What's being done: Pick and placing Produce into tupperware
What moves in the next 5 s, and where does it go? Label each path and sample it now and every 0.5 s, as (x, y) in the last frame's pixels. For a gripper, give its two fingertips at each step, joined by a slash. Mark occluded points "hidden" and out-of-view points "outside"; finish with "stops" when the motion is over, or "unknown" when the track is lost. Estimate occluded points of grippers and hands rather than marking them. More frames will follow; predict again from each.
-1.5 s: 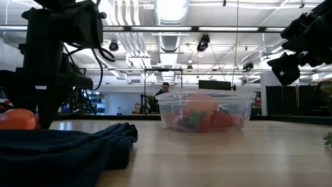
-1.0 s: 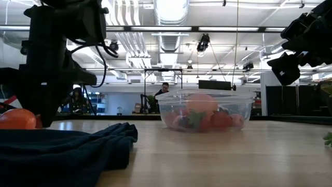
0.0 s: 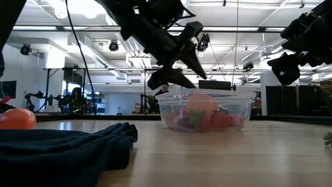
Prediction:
orange-red tomato: (17, 120) (17, 120) (17, 120) (17, 120) (19, 120) (21, 120) (42, 107) (96, 91) (154, 101) (200, 108) (200, 108)
robot's left gripper: (193, 89)/(202, 81) (115, 69)/(114, 58) (42, 74)/(7, 64) (33, 102)/outside (35, 114)/outside (30, 127)/outside (26, 124)/outside (118, 77)/(112, 80) (190, 60)/(193, 60) (188, 76)/(196, 73) (181, 10)/outside

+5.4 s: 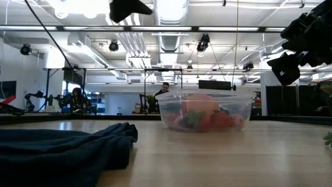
robot's left gripper: (153, 11)/outside (112, 2)/outside (90, 14)/outside (77, 20)/(64, 1) (85, 55)/(79, 42) (86, 67)/(82, 57) (85, 74)/(81, 65) (85, 76)/(81, 68) stops

